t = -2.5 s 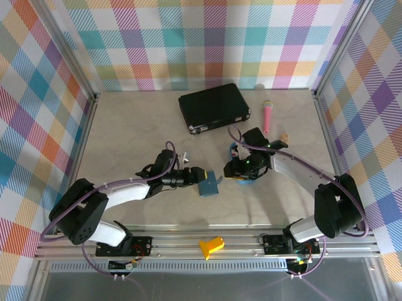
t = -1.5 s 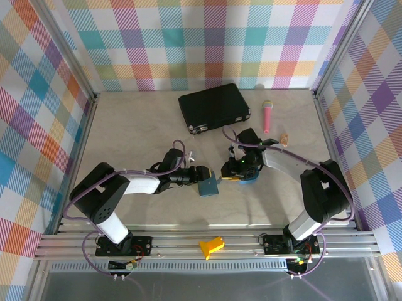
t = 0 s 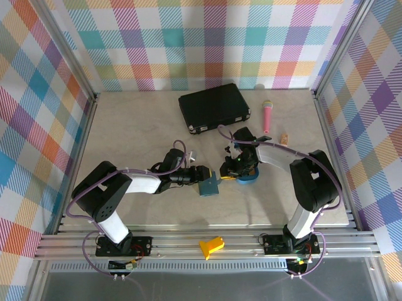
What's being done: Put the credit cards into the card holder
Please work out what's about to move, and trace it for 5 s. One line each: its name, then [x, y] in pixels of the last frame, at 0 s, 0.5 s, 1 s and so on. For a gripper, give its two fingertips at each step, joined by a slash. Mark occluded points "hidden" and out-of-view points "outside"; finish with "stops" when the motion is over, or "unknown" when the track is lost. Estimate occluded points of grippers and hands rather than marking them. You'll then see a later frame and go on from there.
robot's left gripper: [204, 177]/[211, 175] [204, 177]/[211, 175] [205, 176]/[212, 174] [205, 175]/[212, 172] [195, 175]/[200, 173] [195, 184]/[195, 184] [198, 184]/[198, 184] stops
robot's right gripper: [222, 177]/[225, 178] [223, 177]/[223, 177] [217, 179]/[217, 179] [214, 179]/[215, 179] [213, 178]/[213, 178] [212, 179]/[212, 179] stops

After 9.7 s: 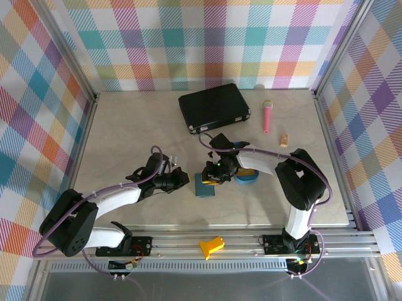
robot's left gripper: [189, 179]/[189, 179] [175, 171]/[179, 169] [142, 154]/[161, 150] [124, 153]/[146, 148] [123, 153]/[145, 151] [128, 149]/[149, 149] stops
robot's right gripper: [205, 181]/[209, 182] [215, 158]/[224, 159] [261, 139]/[280, 142] [272, 144]/[294, 144] [267, 149]/[287, 148] [264, 147]/[284, 145] stops

